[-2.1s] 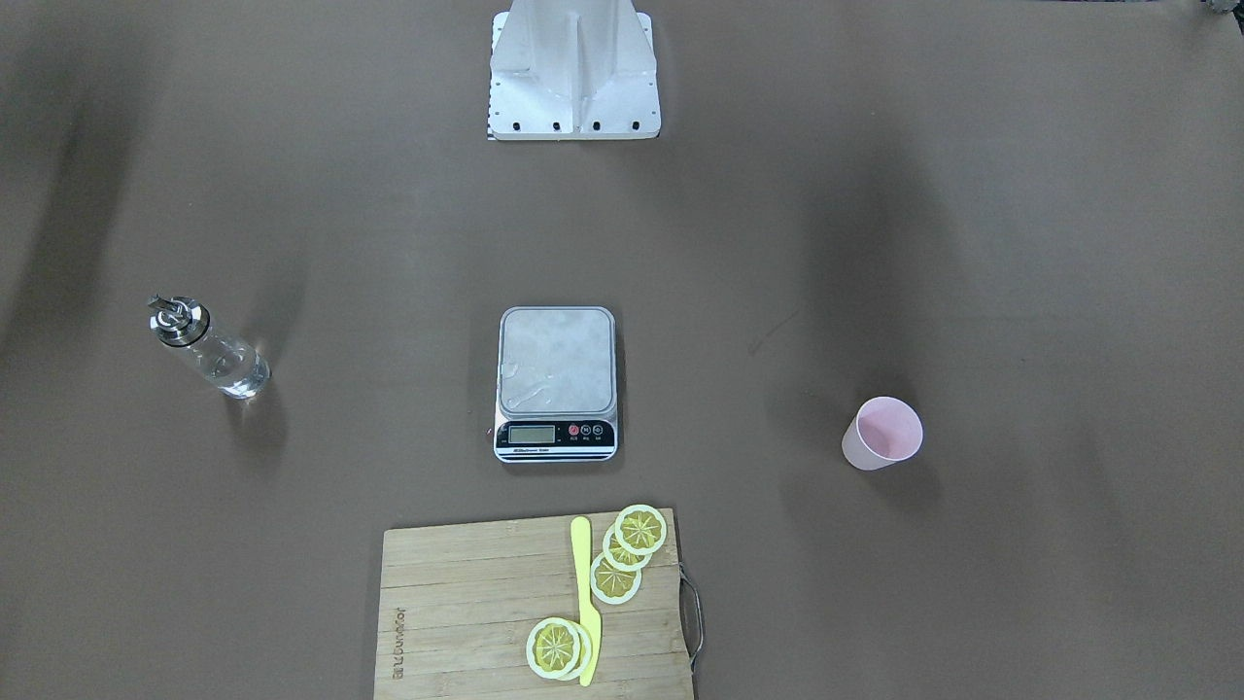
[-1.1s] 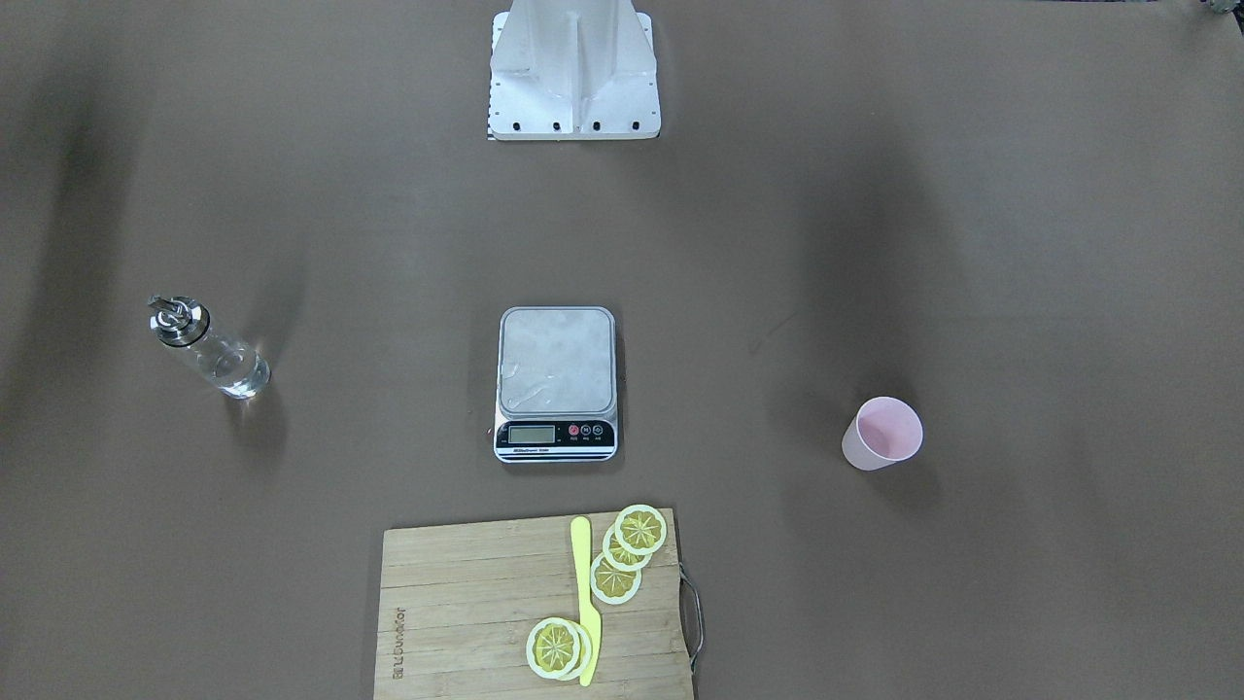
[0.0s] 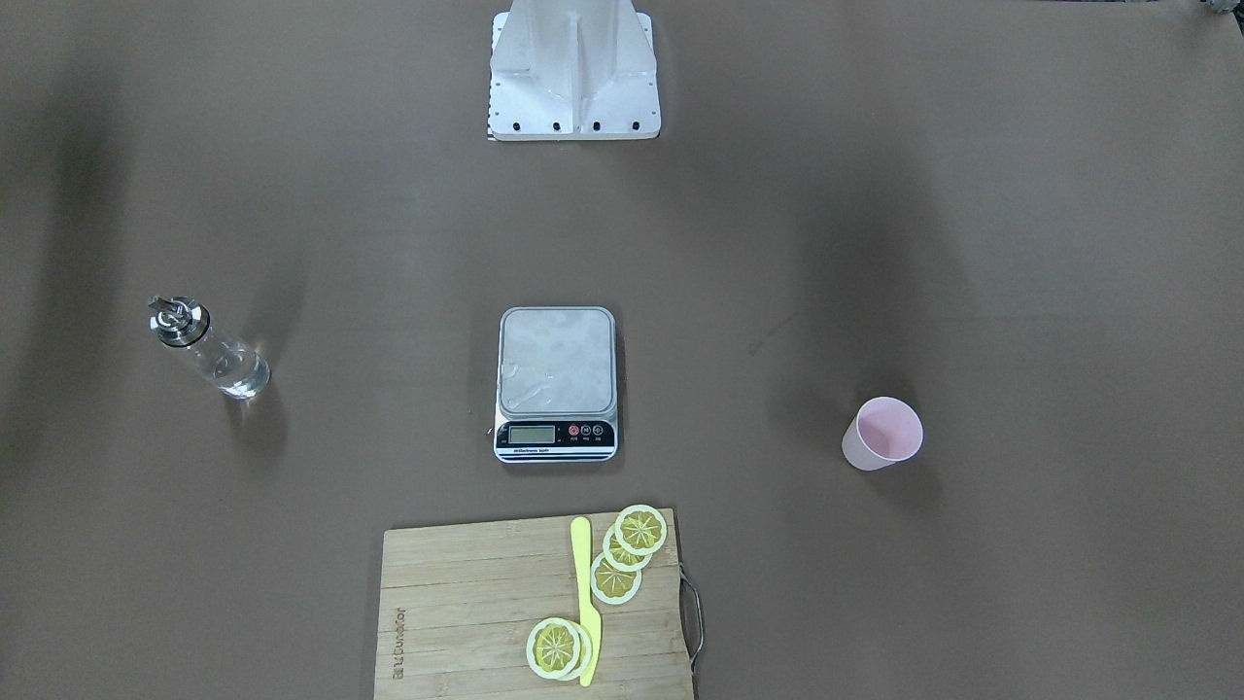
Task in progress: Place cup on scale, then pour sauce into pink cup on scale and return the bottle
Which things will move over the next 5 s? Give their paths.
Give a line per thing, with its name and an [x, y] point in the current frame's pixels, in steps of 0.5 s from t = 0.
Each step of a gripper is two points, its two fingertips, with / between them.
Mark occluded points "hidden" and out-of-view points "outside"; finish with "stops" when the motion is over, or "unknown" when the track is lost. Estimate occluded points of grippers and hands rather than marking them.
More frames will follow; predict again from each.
pink plastic cup: [882, 434] [882, 434] [882, 434] [882, 434] [860, 418] [837, 402] [814, 386] [726, 352] [635, 317] [590, 328] [548, 339]
robot's left gripper: outside outside/[1182, 305] [1100, 389]/[1022, 386] [987, 435]/[922, 432] [937, 438]/[895, 434] [906, 432]/[904, 432] [859, 394]/[857, 394] [723, 337]/[722, 337] [635, 315]/[633, 315] [597, 326]/[596, 326] [578, 335]/[577, 335]

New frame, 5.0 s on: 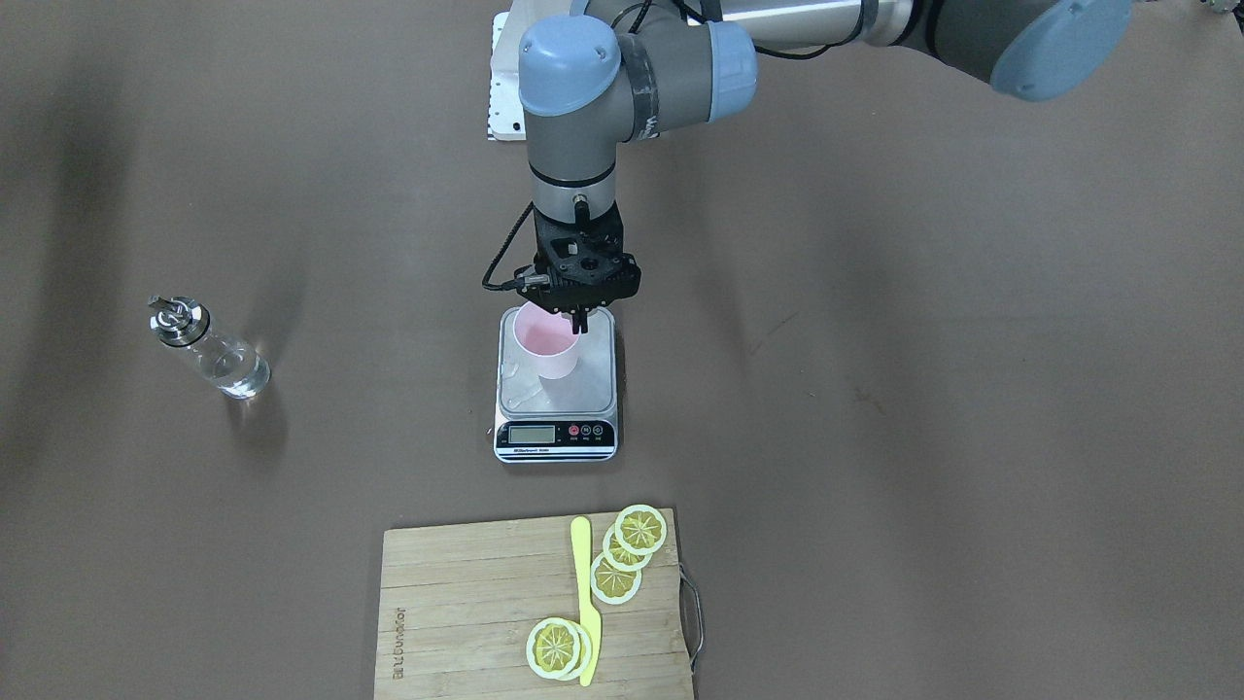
robot's left gripper: [579, 334]/[578, 334] [571, 345]/[569, 346] [590, 342]/[550, 344] [677, 333]/[596, 328] [879, 318]/[790, 301] [1176, 338]/[1080, 311] outside outside stops
robot's right gripper: outside outside outside outside outside outside outside outside outside [52, 283]/outside [101, 299]/[37, 358]

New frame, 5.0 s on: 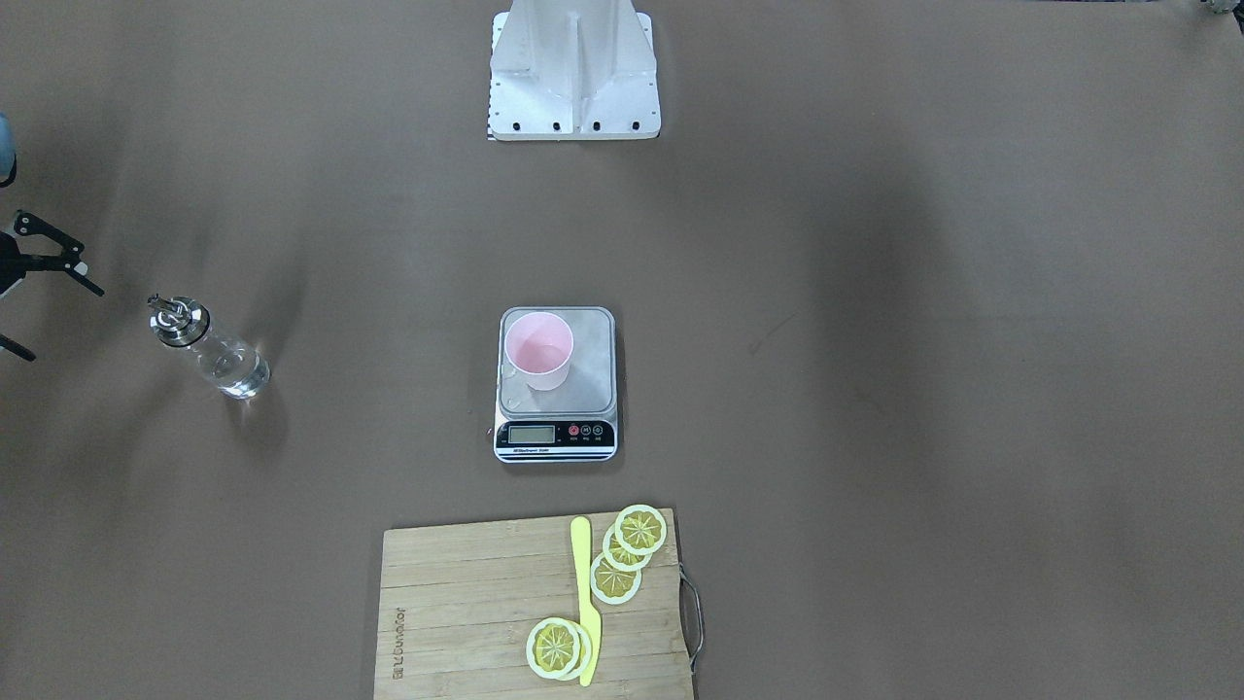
robot's right gripper: [98, 296]/[33, 355] [146, 316]/[91, 378] [185, 326]/[137, 387] [204, 332]/[160, 393] [229, 323]/[187, 384] [237, 326]/[196, 387] [242, 326]/[201, 388] [245, 327]/[204, 388] [249, 330]/[211, 387] [251, 330]/[214, 387] [237, 349]/[207, 395]

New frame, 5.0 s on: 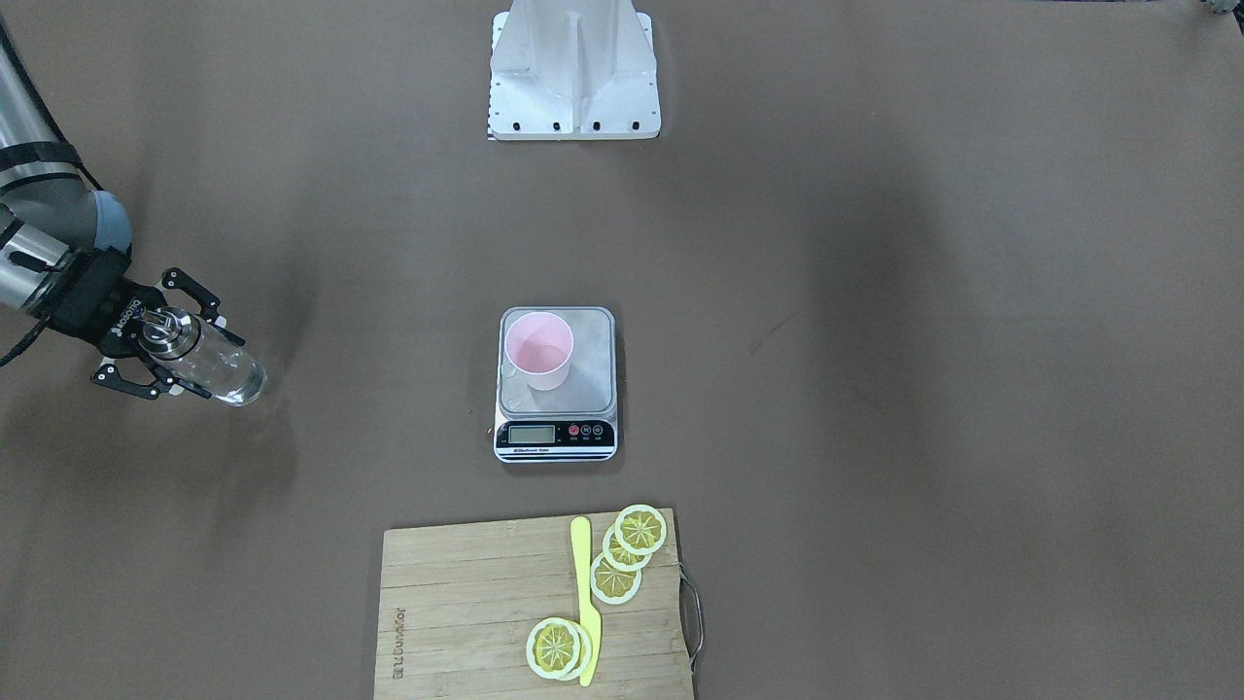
glass sauce bottle with metal spout: [204, 358] [191, 358] [177, 358] [169, 371] [170, 392] [192, 388] [245, 343] [298, 297] [330, 296] [358, 303] [383, 309]
robot's right gripper: [240, 348]/[209, 394] [212, 346]/[182, 396] [216, 336]/[190, 388] [209, 356]/[177, 407] [209, 387]/[172, 436] [224, 388]/[184, 435] [270, 328]/[228, 367] [312, 284]/[274, 317] [333, 276]/[300, 306] [358, 290]/[329, 320] [375, 302]/[347, 333]

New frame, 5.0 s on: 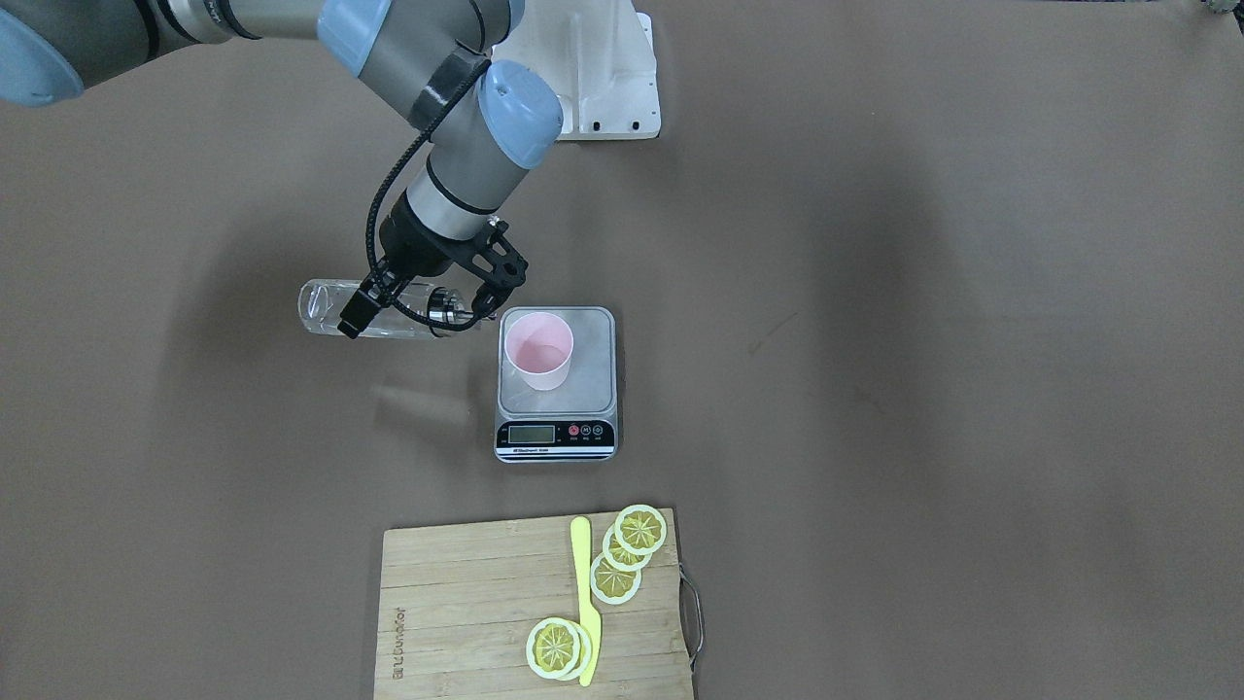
glass sauce bottle with metal spout: [383, 309] [384, 309] [385, 308] [383, 295] [381, 282] [383, 280] [387, 280] [391, 280] [391, 281] [381, 283] [335, 290]
robot's right gripper: [374, 302]/[346, 332] [381, 308]/[354, 339] [372, 296]/[346, 327] [371, 277]/[347, 308] [366, 270]/[343, 301] [367, 269]/[345, 300] [368, 269]/[346, 300] [371, 269]/[348, 300] [389, 280]/[363, 310] [376, 276]/[344, 307] [334, 284]/[293, 316]

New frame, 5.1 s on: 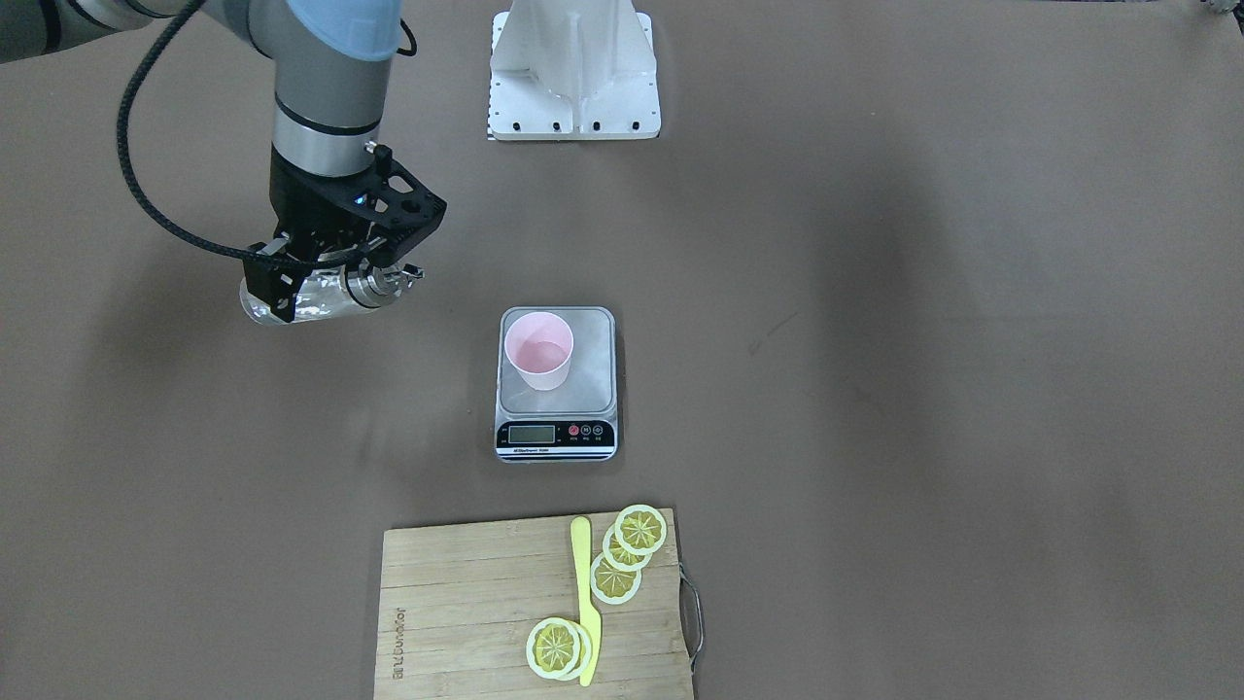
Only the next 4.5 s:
glass sauce bottle with metal spout: [327, 292] [273, 281] [224, 280] [175, 278] [172, 311] [171, 344] [187, 363] [219, 365] [236, 366] [240, 367]
robot's right gripper: [327, 284]/[285, 316] [282, 275]/[233, 312] [238, 276]/[185, 319] [214, 277]/[161, 325] [212, 316]/[162, 365] [208, 358]/[163, 406] [233, 355]/[195, 401] [263, 360]/[228, 403] [273, 364]/[239, 405] [275, 364]/[242, 406]

